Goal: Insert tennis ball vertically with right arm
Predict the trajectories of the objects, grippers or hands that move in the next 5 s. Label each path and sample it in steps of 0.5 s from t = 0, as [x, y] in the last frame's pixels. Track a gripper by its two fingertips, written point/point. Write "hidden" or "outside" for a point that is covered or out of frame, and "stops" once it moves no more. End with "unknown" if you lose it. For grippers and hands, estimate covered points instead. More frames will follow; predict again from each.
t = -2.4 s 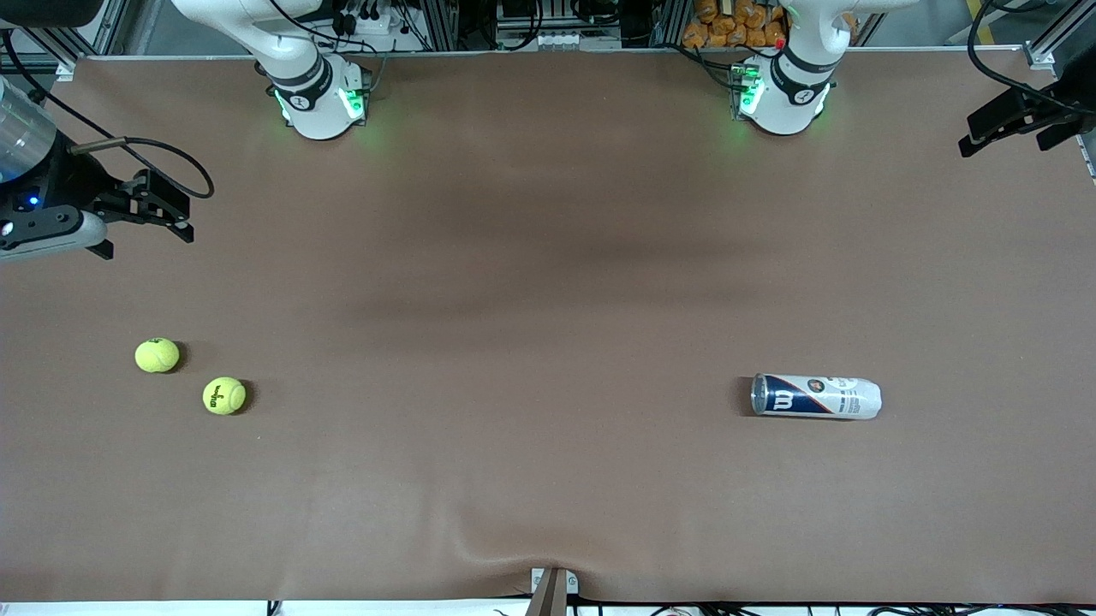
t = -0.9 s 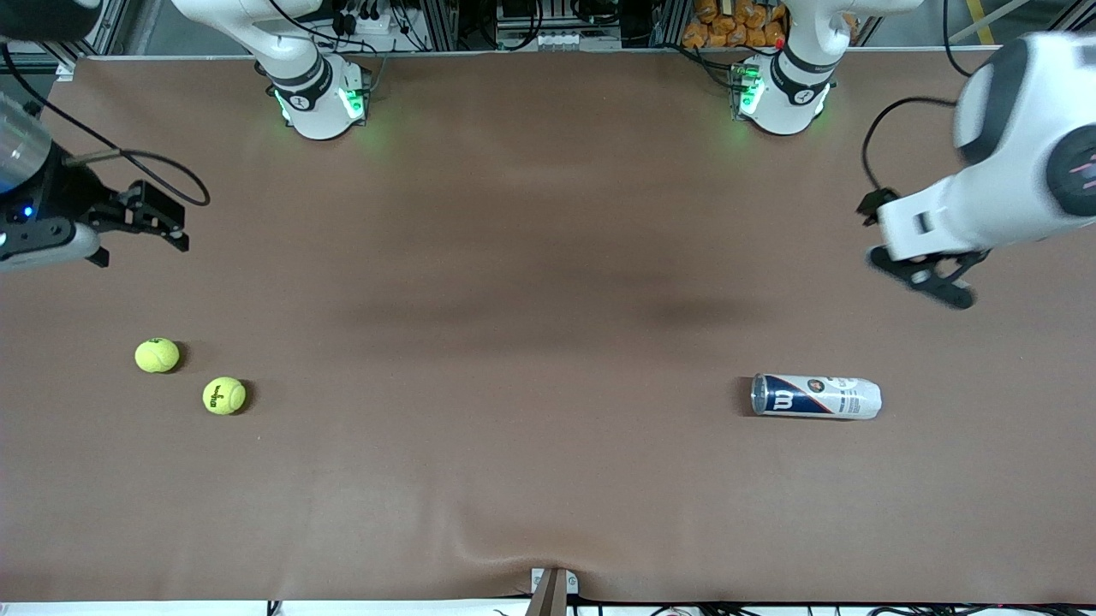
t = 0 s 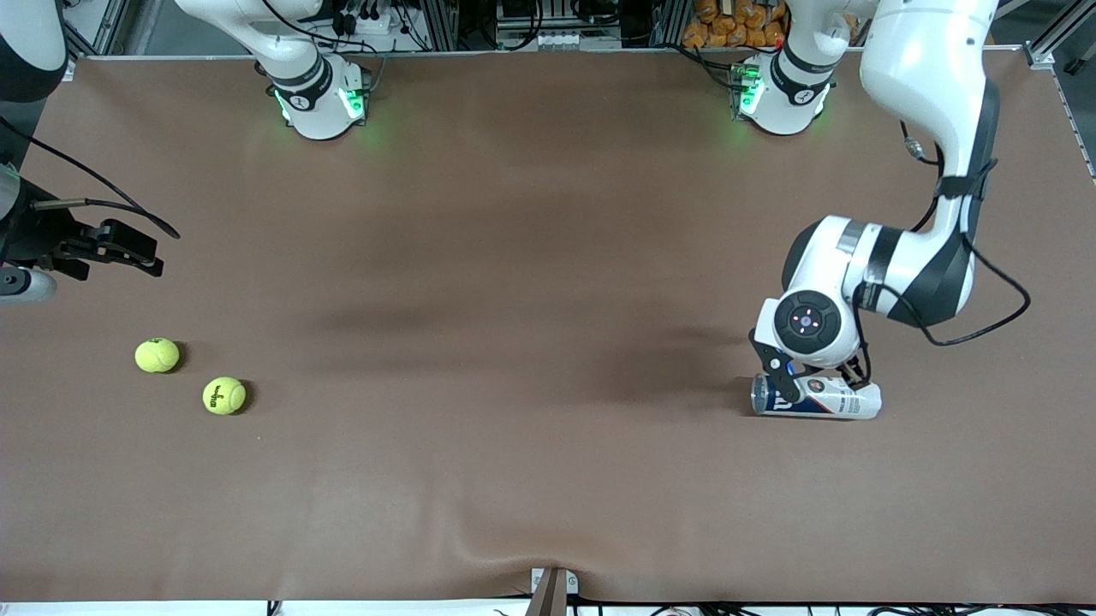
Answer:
yellow tennis ball with black mark: [224, 395] [224, 395] [224, 395] [224, 395] [224, 395] [224, 395] [224, 396] [224, 397] [222, 395] [204, 378] [182, 355]
white and blue tennis ball can: [817, 397] [817, 397] [817, 397] [817, 397] [817, 397] [817, 397] [810, 399] [787, 402] [726, 385] [643, 367] [562, 349]
robot's left gripper: [823, 324]/[853, 370] [803, 349]/[826, 394] [793, 366]/[808, 413] [800, 371]/[815, 417] [793, 375]/[808, 419] [793, 376]/[806, 418] [789, 383]/[800, 418] [765, 388]/[776, 425] [708, 367]/[725, 405] [642, 344]/[661, 382] [538, 330]/[562, 367]
robot's right gripper: [90, 273]/[158, 269] [92, 278]/[158, 275] [129, 318]/[189, 317] [175, 353]/[228, 351] [174, 373]/[223, 371] [191, 386]/[237, 384] [202, 396]/[247, 395] [204, 403]/[249, 402] [206, 405]/[247, 403] [213, 404]/[244, 401] [174, 368]/[210, 362]

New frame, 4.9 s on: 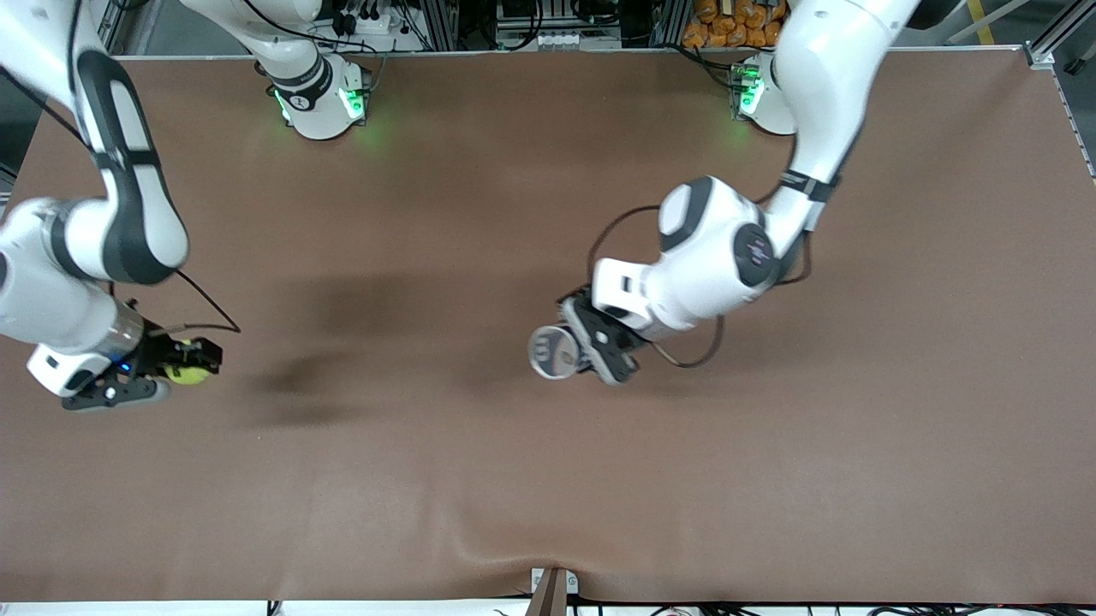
yellow tennis ball with black mark: [188, 363] [133, 294] [122, 266] [124, 252] [134, 252] [140, 253] [198, 252] [265, 250] [333, 248] [365, 254] [390, 261]
white and blue tennis ball can: [570, 351] [500, 334] [469, 309] [449, 287] stops
robot's left gripper: [551, 331]/[574, 369] [467, 322]/[496, 355] [440, 303]/[470, 330] [425, 282]/[454, 307] [418, 275]/[447, 300] stops
robot's right gripper: [179, 373]/[215, 367] [126, 310]/[169, 301] [110, 264]/[156, 252] [119, 267]/[165, 256] [129, 266]/[175, 256] [131, 267]/[177, 256] [141, 265]/[187, 255] [224, 253]/[268, 248] [314, 256]/[354, 255] [363, 261]/[400, 262] [371, 271]/[408, 271]

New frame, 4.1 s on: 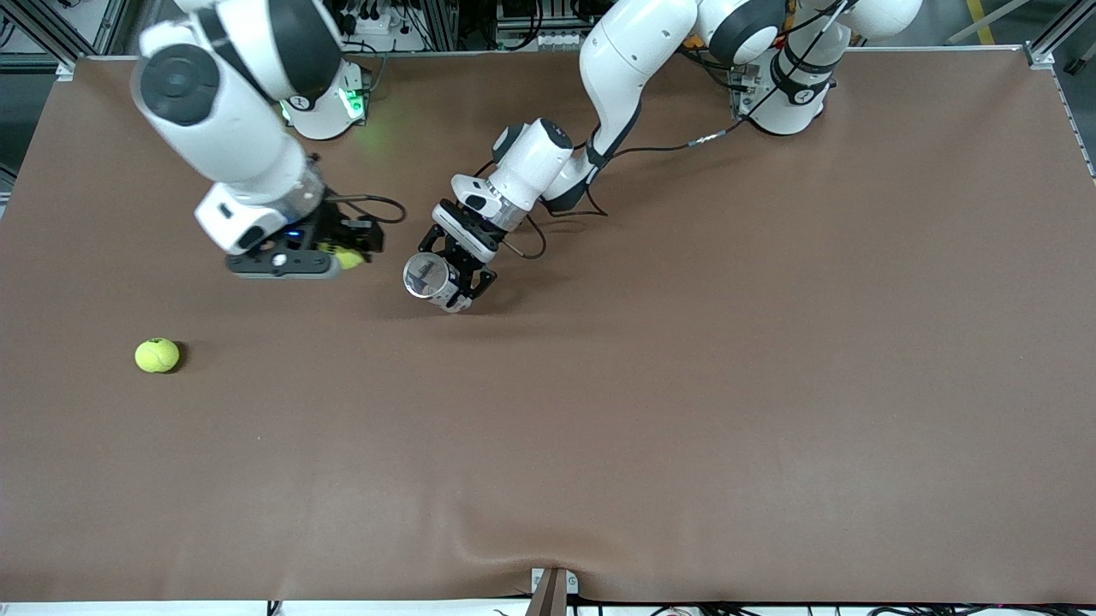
yellow tennis ball with black mark: [344, 248] [369, 255] [394, 262] [419, 269] [421, 269] [423, 272] [424, 273] [424, 273] [426, 274] [438, 284] [452, 296]
robot's right gripper: [328, 257]/[368, 256] [364, 263]/[401, 264] [373, 271]/[409, 272] [400, 269]/[435, 268] [402, 271]/[436, 270] [397, 272]/[441, 270] [395, 273]/[442, 272] [379, 270]/[431, 271] [360, 278]/[411, 278] [366, 286]/[416, 286] [268, 306]/[320, 299]

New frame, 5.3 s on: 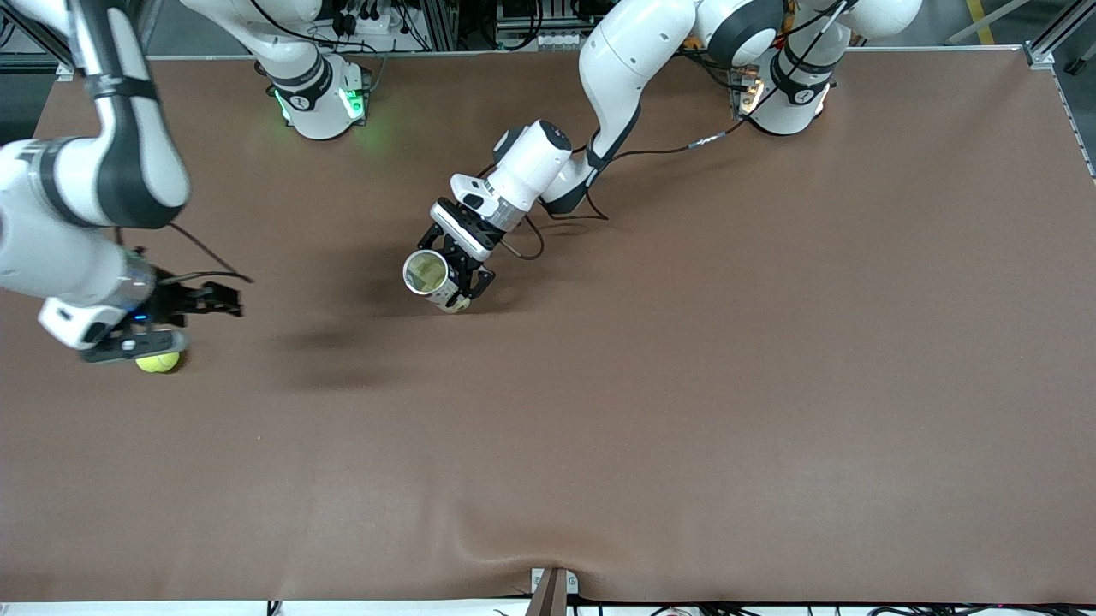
plain yellow tennis ball: [157, 356] [157, 356] [157, 356] [157, 356] [154, 354] [151, 352] [145, 354] [116, 352] [133, 315] [188, 277] [313, 254]
robot's right gripper: [184, 321]/[236, 311] [95, 331]/[151, 328] [92, 365]/[144, 361] [109, 369]/[159, 365] [120, 364]/[167, 360] [133, 359]/[178, 355] [142, 359]/[175, 354] [107, 362]/[143, 353] [89, 324]/[130, 313] [173, 282]/[216, 280] [298, 254]/[339, 261]

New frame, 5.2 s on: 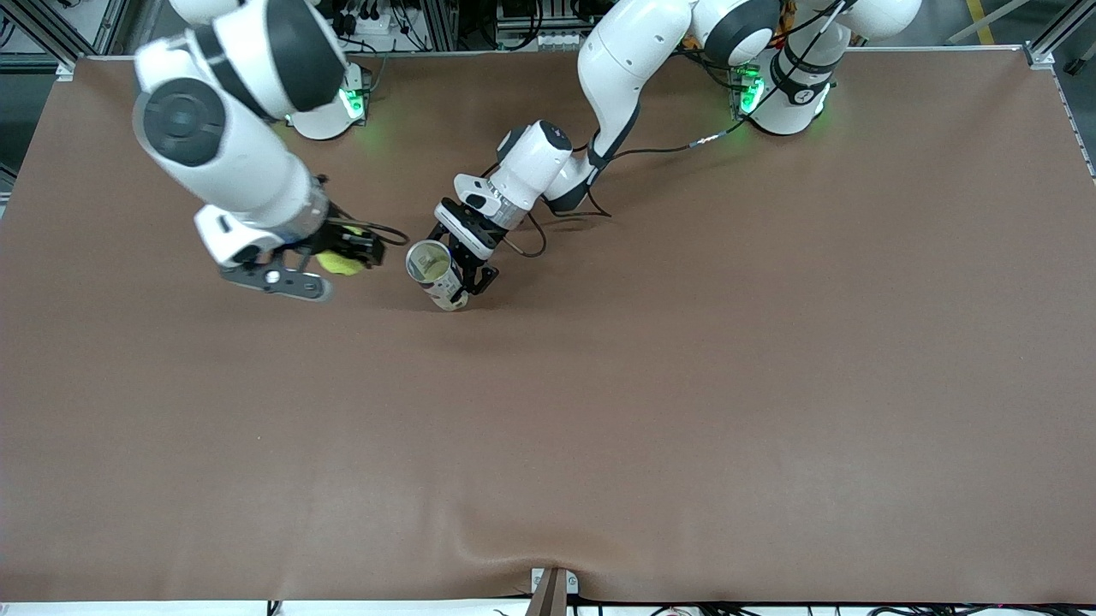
plain yellow tennis ball: [342, 253] [385, 258] [419, 264] [424, 264] [428, 264] [434, 270] [437, 274] [438, 273] stops
robot's left gripper: [423, 274]/[450, 301] [423, 274]/[451, 300] [423, 273]/[451, 300] [423, 273]/[451, 300] [424, 273]/[451, 300] [424, 273]/[452, 300] [424, 269]/[456, 300] [427, 269]/[458, 300] [435, 264]/[466, 294] [445, 259]/[476, 289] [444, 246]/[475, 276]
robot's right gripper: [329, 253]/[369, 261] [372, 256]/[409, 266] [403, 255]/[438, 264] [408, 256]/[442, 264] [402, 255]/[448, 266] [397, 255]/[447, 267] [339, 255]/[394, 264] [231, 251]/[295, 254] [171, 240]/[239, 242] [161, 232]/[231, 231] [115, 220]/[188, 217]

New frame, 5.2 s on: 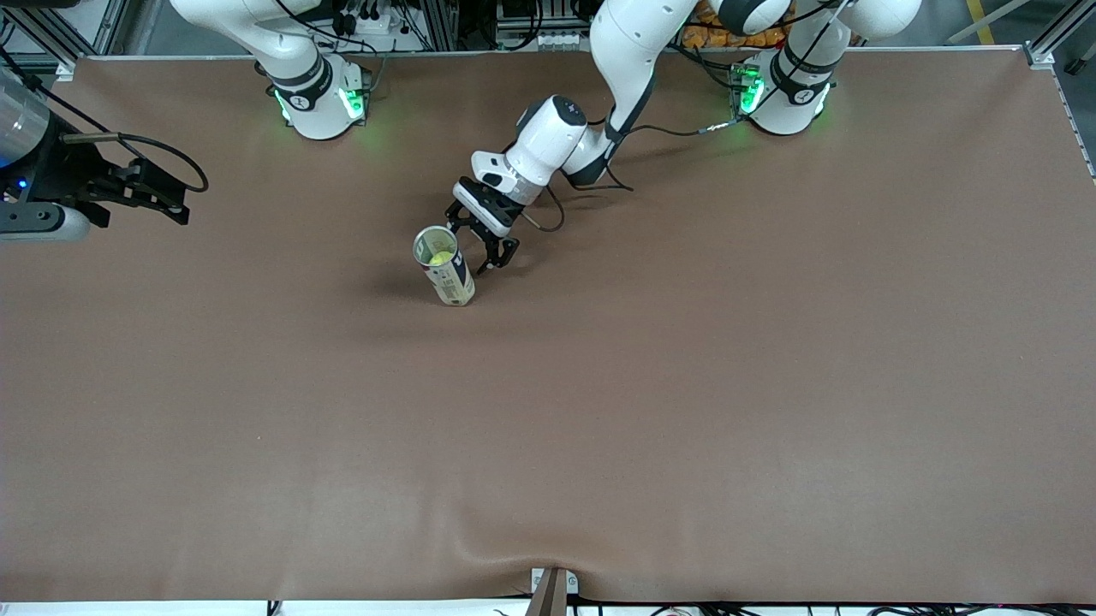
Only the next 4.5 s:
robot's left gripper: [446, 242]/[477, 272] [470, 235]/[502, 264] [508, 251]/[542, 279] [553, 289]/[591, 313] [630, 324]/[670, 346] [744, 329]/[790, 353] [819, 319]/[871, 333] [877, 296]/[937, 300] [911, 272]/[977, 273] [952, 237]/[1023, 238]

